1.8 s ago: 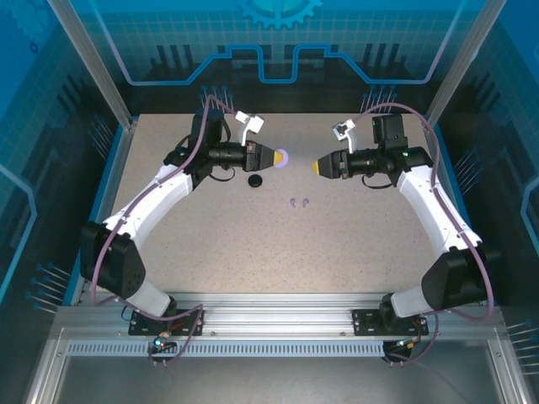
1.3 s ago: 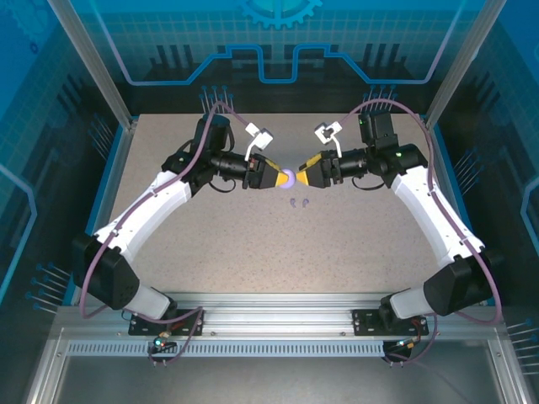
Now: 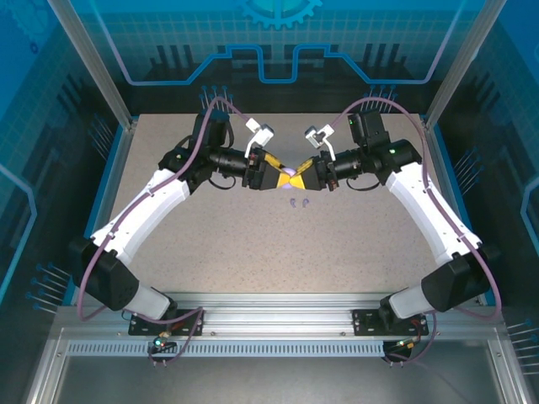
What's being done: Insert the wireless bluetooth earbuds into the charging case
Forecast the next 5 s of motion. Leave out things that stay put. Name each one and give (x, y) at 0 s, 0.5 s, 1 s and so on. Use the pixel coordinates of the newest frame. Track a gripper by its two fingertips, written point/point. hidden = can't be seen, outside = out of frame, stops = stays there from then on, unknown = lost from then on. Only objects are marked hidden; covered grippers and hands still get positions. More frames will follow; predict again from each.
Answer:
purple charging case: (287, 178) (291, 164) (289, 159) (287, 160) (286, 162) (286, 164) (287, 166) (289, 173) (290, 179) stops
robot's left gripper: (286, 171)/(289, 179) (282, 161)/(285, 170) (283, 161)/(284, 169) (287, 165)/(288, 171) (287, 166)/(288, 171) (287, 168)/(287, 171) (288, 170)/(288, 174) (289, 177)/(290, 181) (293, 182)/(293, 186) stops
robot's right gripper: (292, 181)/(292, 179) (296, 168)/(297, 166) (294, 164)/(295, 161) (292, 166)/(292, 164) (291, 167)/(292, 165) (291, 169)/(292, 166) (292, 174)/(298, 165) (299, 181)/(306, 168) stops

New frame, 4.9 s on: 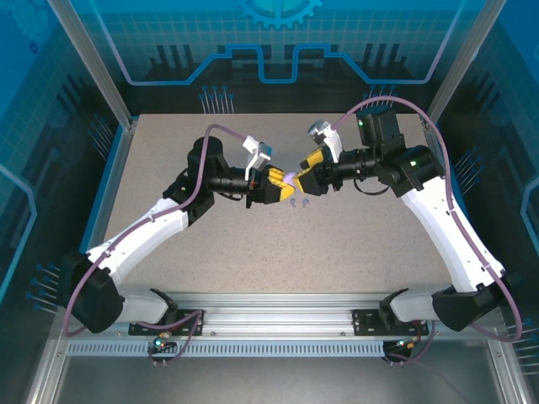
purple charging case: (291, 182) (292, 183) (293, 188) (292, 188) (289, 191) stops
robot's left gripper: (293, 185)/(293, 189) (293, 187)/(293, 191) (293, 191)/(293, 196) (291, 193)/(291, 198) (288, 196)/(289, 201) stops
robot's right gripper: (295, 180)/(302, 167) (299, 171)/(309, 159) (313, 159)/(327, 150) (319, 179)/(334, 176) (311, 196)/(324, 197) (302, 197)/(312, 197) (300, 199)/(309, 200) (300, 200)/(310, 201) stops

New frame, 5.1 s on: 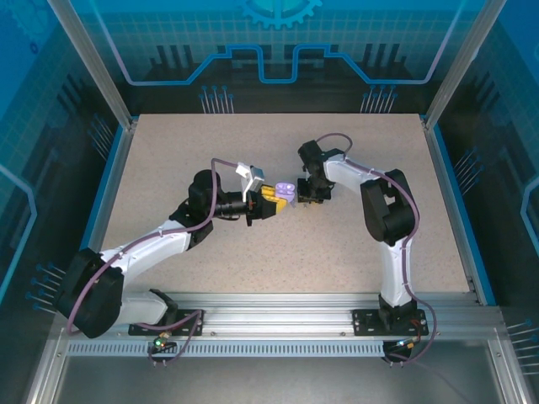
purple charging case: (285, 192) (285, 193) (280, 186) (277, 179) (277, 173) (281, 169) (286, 168) stops
purple earbud: (306, 203) (309, 203) hidden hidden hidden hidden (288, 164) (286, 165) stops
robot's left gripper: (284, 197)/(285, 201) (283, 197)/(285, 201) (279, 192)/(281, 195) (276, 185)/(279, 188) (276, 181)/(279, 183) (285, 174)/(287, 176) (290, 174)/(292, 176) (291, 176)/(293, 179) (290, 175)/(292, 178) stops
robot's right gripper: (303, 202)/(310, 203) (308, 202)/(313, 203) (312, 194)/(317, 195) (314, 173)/(319, 173) (314, 156)/(318, 156) (303, 153)/(307, 152) (291, 158)/(295, 157) (289, 158)/(293, 157) stops

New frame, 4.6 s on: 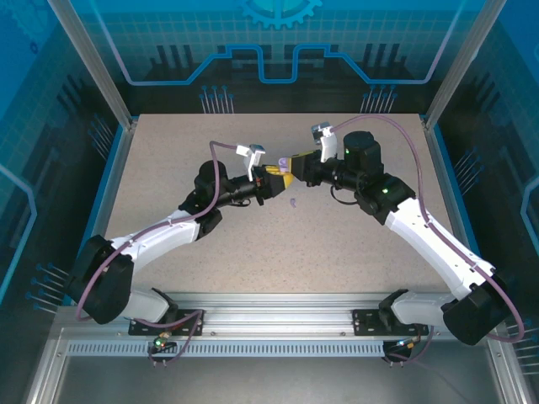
purple charging case: (286, 167) (286, 166) (287, 169) (287, 169) (286, 169) (286, 170) (287, 172) (287, 172) (281, 174) (274, 177) (269, 179)
purple earbud: (284, 164) (283, 163) (285, 167) (283, 167) (282, 167) (283, 168) (285, 170) (283, 170) (277, 172) (269, 176) (265, 177)
robot's left gripper: (289, 173)/(291, 176) (289, 172)/(292, 174) (289, 176)/(292, 178) (287, 175)/(290, 178) (287, 175)/(289, 178) (287, 176)/(289, 179) (289, 178)/(291, 181) (288, 177)/(290, 180) (281, 179)/(284, 183) (271, 185)/(273, 188) (265, 185)/(267, 188)
robot's right gripper: (289, 161)/(293, 159) (288, 163)/(295, 159) (290, 159)/(304, 153) (297, 164)/(305, 161) (293, 168)/(300, 165) (294, 168)/(303, 165) (291, 168)/(300, 164) (295, 166)/(307, 162) (315, 170)/(328, 169) (298, 192)/(310, 191) (288, 196)/(297, 193)

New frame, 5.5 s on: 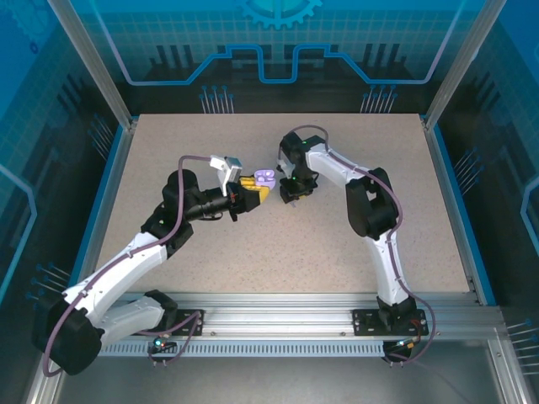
purple charging case: (264, 180) (264, 180) (264, 180) (264, 178) (264, 176) (264, 173) (269, 170) (280, 167) (287, 166) stops
purple earbud: (260, 178) (260, 178) (260, 178) (261, 176) (261, 174) (261, 172) (266, 168) (277, 166) (284, 164) stops
purple earbud: (293, 202) (293, 202) (293, 202) hidden hidden hidden hidden hidden (294, 159) stops
robot's left gripper: (265, 185)/(267, 189) (265, 185)/(267, 189) (265, 185)/(267, 189) (265, 185)/(267, 189) (265, 185)/(267, 189) (265, 180)/(268, 182) (270, 176)/(273, 179) (281, 174)/(283, 177) (289, 171)/(291, 175) stops
robot's right gripper: (288, 202)/(296, 199) (288, 204)/(296, 201) (289, 205)/(296, 202) (291, 204)/(295, 202) (298, 194)/(301, 193) (301, 169)/(304, 169) (308, 155)/(311, 155) (307, 155)/(310, 153) (297, 158)/(300, 155) stops

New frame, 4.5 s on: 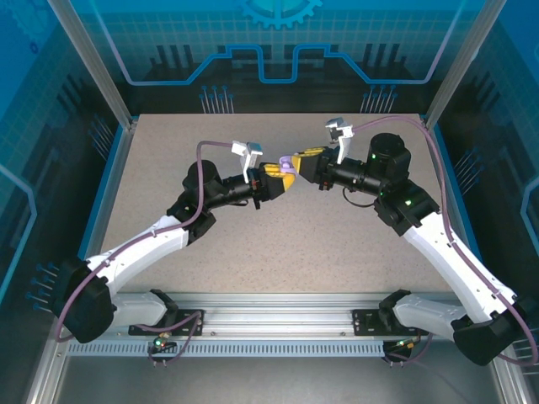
purple earbud: (292, 160) (291, 161) (291, 162) (291, 162) (291, 159) (290, 158) (290, 159) (290, 161) (292, 164) (292, 169) (294, 176)
robot's left gripper: (291, 172)/(293, 176) (292, 173)/(294, 176) (292, 173)/(293, 177) (290, 173)/(292, 176) (290, 172)/(292, 176) (290, 171)/(292, 175) (290, 170)/(292, 174) (290, 169)/(292, 173) (290, 170)/(292, 174) (287, 173)/(289, 178) (288, 182)/(290, 187)
robot's right gripper: (294, 159)/(297, 156) (294, 159)/(297, 157) (292, 161)/(295, 158) (293, 161)/(297, 158) (293, 158)/(296, 156) (292, 157)/(295, 154) (291, 158)/(293, 156) (291, 159)/(294, 156) (289, 163)/(298, 156) (300, 163)/(314, 155) (312, 163)/(328, 157)

